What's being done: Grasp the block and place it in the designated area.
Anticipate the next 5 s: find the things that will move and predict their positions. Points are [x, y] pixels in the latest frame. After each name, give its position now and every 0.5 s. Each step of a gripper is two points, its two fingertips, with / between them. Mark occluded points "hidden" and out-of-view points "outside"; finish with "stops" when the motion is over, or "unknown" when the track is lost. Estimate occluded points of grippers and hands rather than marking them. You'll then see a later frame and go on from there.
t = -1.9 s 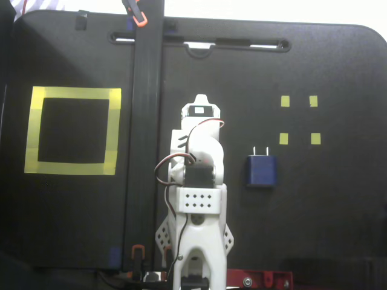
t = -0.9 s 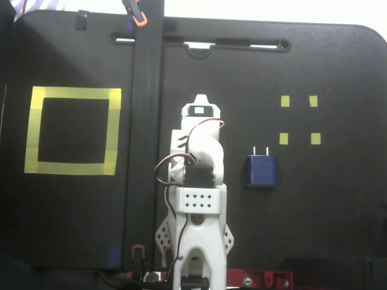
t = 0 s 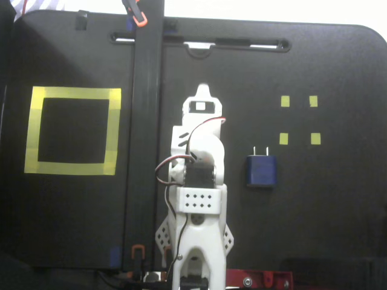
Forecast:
gripper: [203, 87]/[203, 87] [205, 45]/[205, 45] [221, 42]/[221, 42] [292, 71]/[292, 71] [321, 91]/[321, 91] [329, 104]/[329, 104] [318, 124]/[318, 124] [299, 151]/[299, 151] [289, 166]/[289, 166] [283, 160]/[283, 160] [285, 156]/[285, 156]

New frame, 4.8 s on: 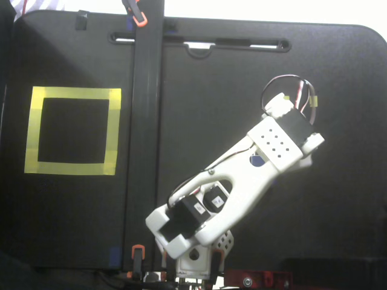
gripper: [285, 156]/[285, 156] [283, 157]/[283, 157] [275, 161]/[275, 161] [276, 160]/[275, 160] [283, 156]/[229, 155] [286, 159]/[231, 157] [281, 164]/[228, 163] [281, 168]/[229, 165] [278, 171]/[227, 169] [281, 173]/[231, 169] [281, 174]/[235, 170]

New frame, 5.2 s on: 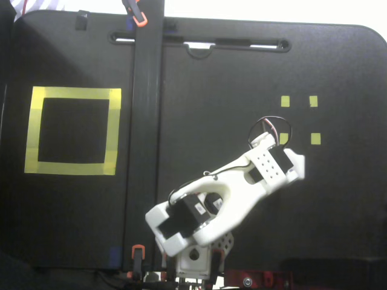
gripper: [280, 174]/[237, 171] [280, 175]/[249, 172] [279, 175]/[250, 173] [276, 176]/[248, 173] [275, 170]/[246, 168] [284, 156]/[254, 154] [288, 144]/[256, 141] [281, 129]/[249, 125] [252, 102]/[221, 97] [208, 81]/[178, 77] [159, 84]/[128, 81]

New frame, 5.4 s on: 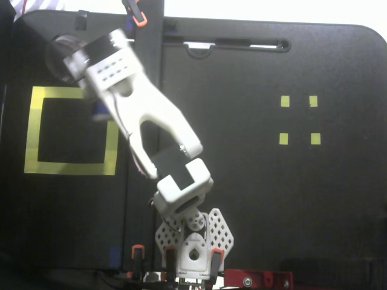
blue plug charger block: [108, 103] [91, 115] [83, 117] [82, 124] [81, 128] stops
gripper: [125, 98]/[94, 97] [107, 111]/[76, 110] [100, 111]/[70, 110] [94, 120]/[66, 119] [96, 124]/[68, 123] [97, 124]/[49, 124] [98, 125]/[48, 125] [98, 111]/[43, 109] [100, 110]/[56, 108] [100, 108]/[100, 108] [99, 110]/[99, 110]

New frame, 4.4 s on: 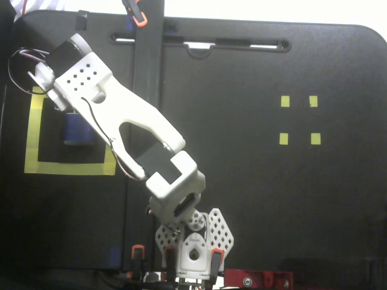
gripper: [100, 108]/[99, 108] [100, 109]/[100, 109] [102, 109]/[102, 109] [143, 79]/[143, 79] [203, 70]/[203, 70] [210, 54]/[210, 54] [204, 47]/[204, 47] [205, 60]/[205, 60] [204, 84]/[204, 84] [203, 95]/[203, 95] [203, 95]/[203, 95]

